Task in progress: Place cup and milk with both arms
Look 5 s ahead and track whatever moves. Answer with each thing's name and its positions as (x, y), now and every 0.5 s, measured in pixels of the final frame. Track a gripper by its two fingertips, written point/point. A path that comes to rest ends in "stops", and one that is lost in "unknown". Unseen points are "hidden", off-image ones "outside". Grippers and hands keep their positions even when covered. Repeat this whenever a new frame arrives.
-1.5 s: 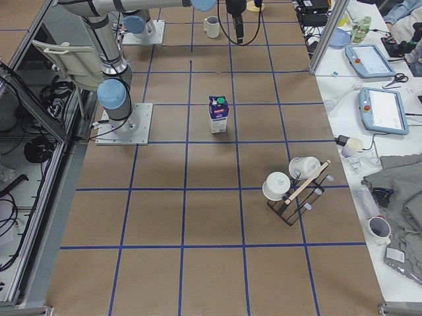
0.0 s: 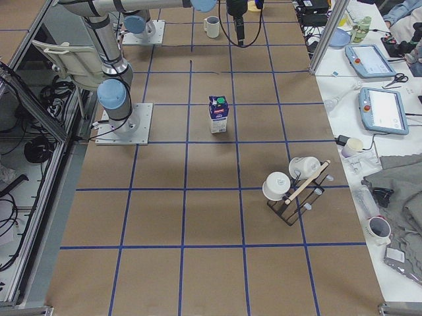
white mug: (212, 27) (212, 27) (212, 27) (212, 27) (212, 27) (212, 27) (212, 27) (212, 27) (216, 26) (223, 25) (229, 24)
left gripper: outside outside outside outside (213, 15)/(213, 12) (213, 20)/(213, 17) (213, 22)/(213, 19) (213, 22)/(213, 19) (217, 21)/(217, 19) (223, 19)/(223, 17) (230, 18)/(230, 16)

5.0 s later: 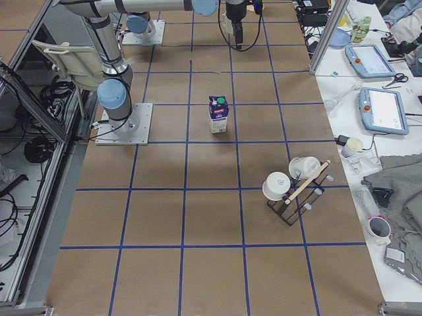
white mug: (229, 24) (231, 37) (232, 50) (233, 59) (235, 63) hidden hidden hidden hidden hidden hidden
blue and white milk carton: (218, 115) (218, 115) (218, 115) (218, 115) (218, 115) (218, 115) (218, 115) (220, 115) (222, 115) (225, 112) (233, 91)
left gripper: (230, 18)/(230, 16) (232, 31)/(232, 29) (234, 44)/(233, 42) (235, 52)/(235, 51) (236, 56)/(236, 54) (236, 55)/(236, 53) (236, 53)/(236, 50) outside outside outside outside
right gripper: (239, 50)/(238, 45) (239, 50)/(238, 45) (239, 51)/(239, 45) (239, 51)/(239, 46) (239, 51)/(239, 46) (237, 70)/(236, 65) (233, 93)/(233, 87) (231, 102)/(230, 96) (228, 104)/(228, 97) (227, 102)/(227, 96) (235, 81)/(235, 75)

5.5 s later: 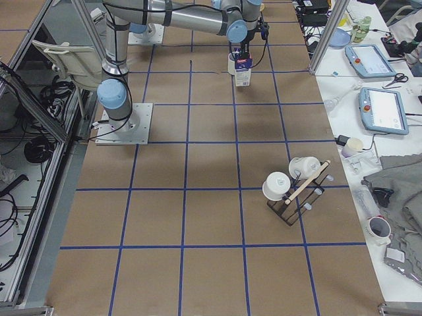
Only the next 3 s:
right gripper: (244, 57)/(243, 52) (243, 57)/(243, 52) (242, 57)/(242, 51) (239, 53)/(238, 48) (236, 50)/(235, 44) stops

